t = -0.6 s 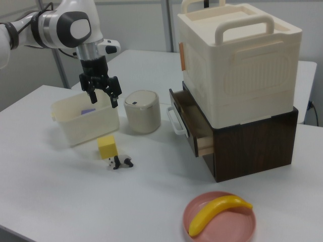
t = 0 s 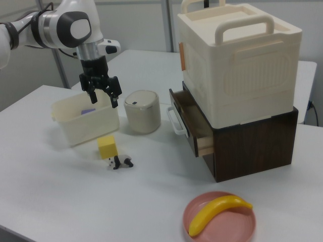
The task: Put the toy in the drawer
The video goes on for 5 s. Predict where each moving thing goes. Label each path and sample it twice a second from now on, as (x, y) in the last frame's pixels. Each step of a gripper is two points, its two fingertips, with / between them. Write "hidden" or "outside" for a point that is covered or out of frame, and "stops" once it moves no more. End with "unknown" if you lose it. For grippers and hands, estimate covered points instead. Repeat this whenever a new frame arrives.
black and white panda toy: (121, 162) (121, 162) (121, 162) (121, 156) (122, 143) (138, 122) (170, 90) (181, 90) (186, 92) hidden hidden
gripper: (117, 108)/(98, 104) (120, 123)/(102, 118) (127, 151)/(114, 143) (126, 167)/(116, 159) (125, 165)/(119, 161) (140, 111)/(134, 106) (173, 91)/(163, 89) (193, 91)/(183, 94) (197, 93)/(178, 100) (195, 92)/(172, 99) (154, 101)/(134, 98)

